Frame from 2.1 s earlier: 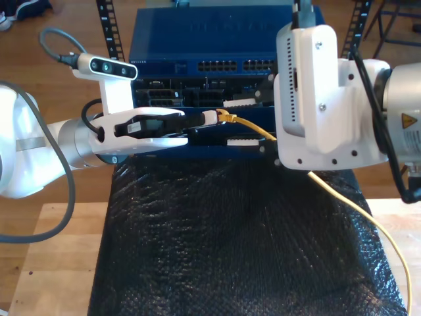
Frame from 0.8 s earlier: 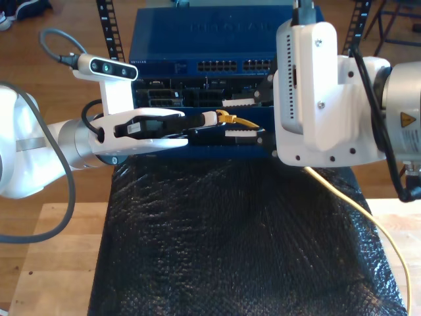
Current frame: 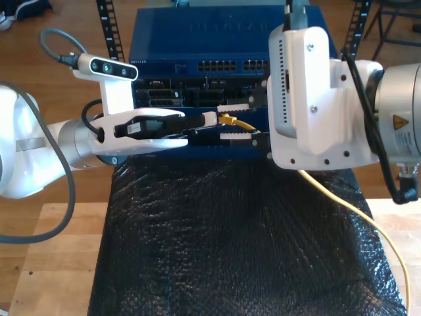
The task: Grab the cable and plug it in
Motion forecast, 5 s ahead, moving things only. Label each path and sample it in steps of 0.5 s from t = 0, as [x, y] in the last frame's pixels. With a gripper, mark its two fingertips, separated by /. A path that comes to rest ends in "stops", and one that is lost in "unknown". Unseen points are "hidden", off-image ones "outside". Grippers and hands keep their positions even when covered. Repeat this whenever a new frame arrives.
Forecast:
yellow ethernet cable: [337, 199] [340, 192] [342, 189] [344, 186] [344, 176] [342, 170] [355, 174] [367, 180] [372, 189] [369, 192] [368, 195]
robot's left gripper: [216, 125]/[212, 125] [216, 125]/[212, 124] [217, 126]/[206, 125] [221, 126]/[189, 122] [195, 101]/[169, 98] [153, 104]/[139, 107] [130, 124]/[127, 137] [99, 160]/[96, 182] [51, 206]/[39, 240] outside outside
robot's right gripper: [231, 134]/[228, 114] [232, 130]/[230, 112] [230, 126]/[230, 117] [230, 124]/[230, 116] [238, 113]/[238, 105] [255, 110]/[255, 103] [290, 135]/[291, 129] [313, 157]/[314, 152] [321, 170]/[322, 165] [322, 173]/[322, 168] [321, 181]/[321, 176]

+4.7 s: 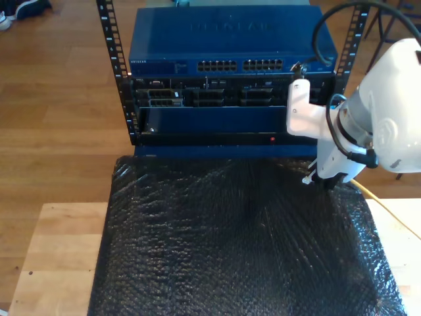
yellow ethernet cable: [368, 193] [367, 197] [367, 200] [367, 201] [366, 201] [366, 201] [367, 199] [368, 191] [370, 181] [366, 189] [365, 188]
robot's right gripper: [322, 177]/[322, 172] [321, 183]/[322, 178] [321, 187]/[321, 182] [321, 185]/[321, 181] [319, 187]/[320, 182] [318, 184]/[318, 180] [317, 180]/[317, 175] [313, 154]/[313, 149] [298, 121]/[299, 115] [285, 115]/[286, 110] [289, 102]/[289, 97]

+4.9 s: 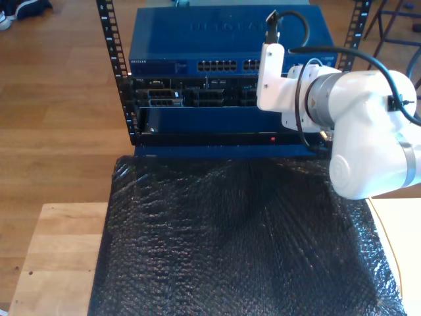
yellow ethernet cable: [364, 188] [370, 191] [371, 191] [368, 188] [359, 174] [360, 172] [359, 174] [354, 173] [351, 170] stops
robot's right gripper: [286, 100]/[287, 94] [298, 107]/[299, 102] [294, 102]/[294, 97] [292, 102]/[292, 96] [287, 69]/[287, 63] [297, 61]/[298, 56] [299, 58]/[301, 53] [292, 67]/[293, 62] [289, 64]/[290, 60] [291, 61]/[292, 56] [300, 62]/[301, 58]

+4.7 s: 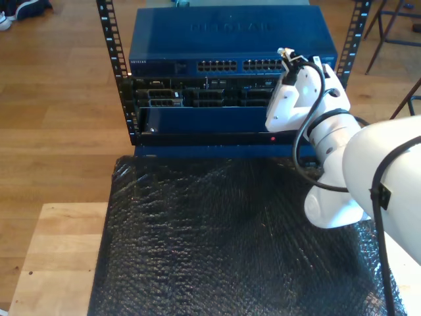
yellow ethernet cable: [350, 171] [349, 171] [349, 170] [348, 170] [347, 170] [344, 167] stops
robot's right gripper: [292, 62]/[293, 57] [299, 70]/[300, 66] [298, 71]/[299, 67] [297, 74]/[298, 71] [296, 78]/[297, 74] [290, 75]/[291, 71] [290, 76]/[291, 72] [289, 78]/[290, 74] [286, 76]/[288, 73] stops

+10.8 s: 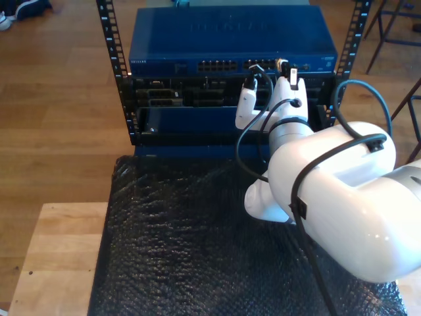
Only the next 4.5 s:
robot's right gripper: [284, 78]/[287, 68] [283, 82]/[286, 70] [286, 82]/[290, 65] [296, 86]/[302, 65] [343, 79]/[353, 48] [404, 107]/[410, 65] outside outside outside outside

